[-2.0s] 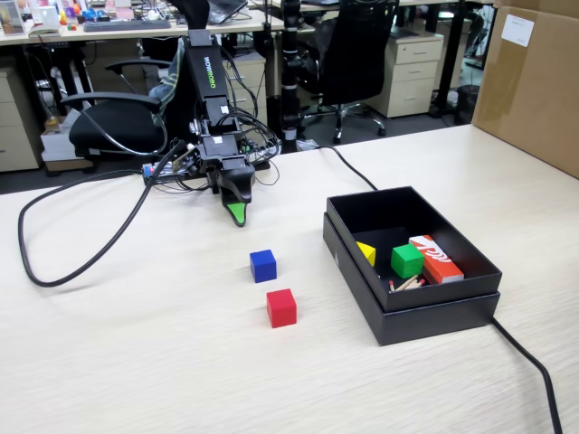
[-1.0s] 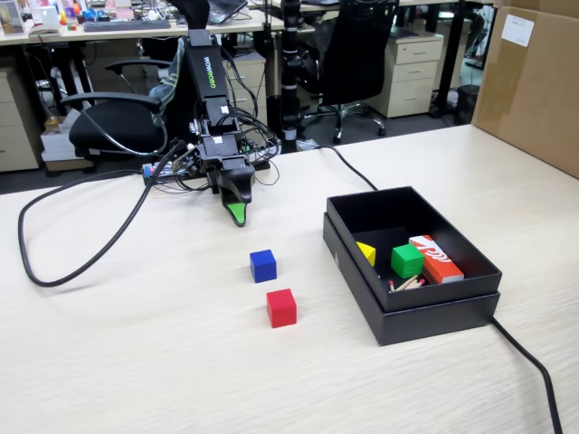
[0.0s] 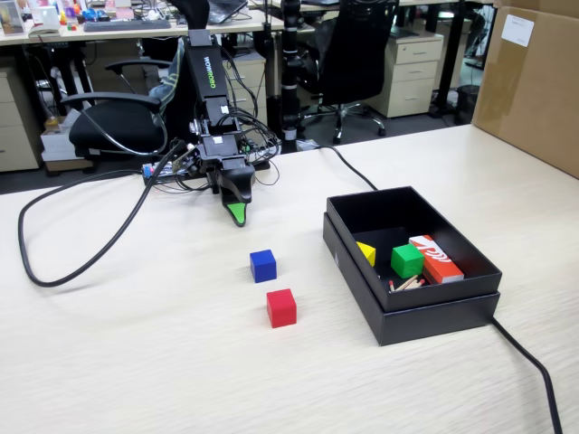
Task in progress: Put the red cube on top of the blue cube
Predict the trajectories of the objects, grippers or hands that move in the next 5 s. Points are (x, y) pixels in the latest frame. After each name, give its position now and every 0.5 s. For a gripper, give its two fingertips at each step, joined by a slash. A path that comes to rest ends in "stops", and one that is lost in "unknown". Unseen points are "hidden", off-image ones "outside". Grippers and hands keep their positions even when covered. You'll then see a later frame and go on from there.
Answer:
black robot gripper: (241, 225)/(247, 202) (241, 225)/(247, 202) (241, 225)/(247, 202) (241, 225)/(247, 202) (241, 225)/(247, 202) (241, 225)/(247, 202) (241, 225)/(247, 202) (241, 225)/(247, 202) (241, 225)/(247, 202) (241, 225)/(247, 202) (246, 197)/(254, 184)

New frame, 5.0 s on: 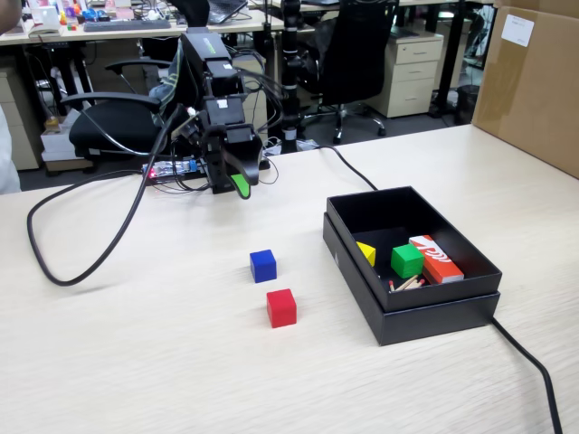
red cube: (281, 308) (281, 308) (281, 308) (281, 308) (281, 308) (281, 306) (267, 246) (262, 234) (260, 236) (258, 240) (260, 245)
black robot gripper: (246, 197)/(254, 184) (257, 196)/(264, 184) (264, 232)/(272, 230) (271, 269)/(280, 277) (279, 305)/(288, 324) (279, 305)/(285, 321) (266, 247)/(270, 260) (261, 235)/(264, 247) (259, 237)/(261, 250) (257, 241)/(259, 253) (259, 246)/(262, 258)

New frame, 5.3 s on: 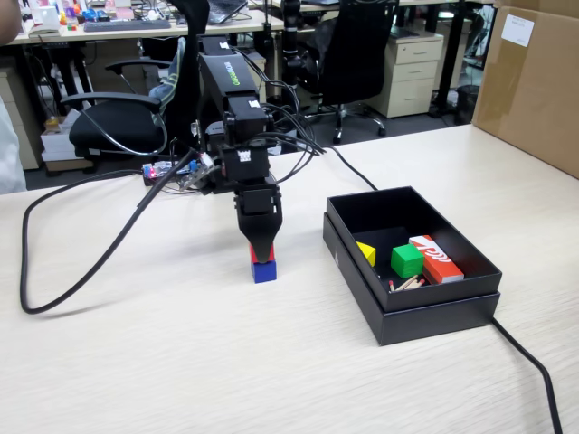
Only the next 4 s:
black robot gripper: (261, 249)/(263, 261) (262, 250)/(268, 265) (261, 223)/(268, 228) (252, 222)/(258, 222) (244, 220)/(249, 215) (235, 219)/(240, 209) (237, 225)/(243, 201) stops

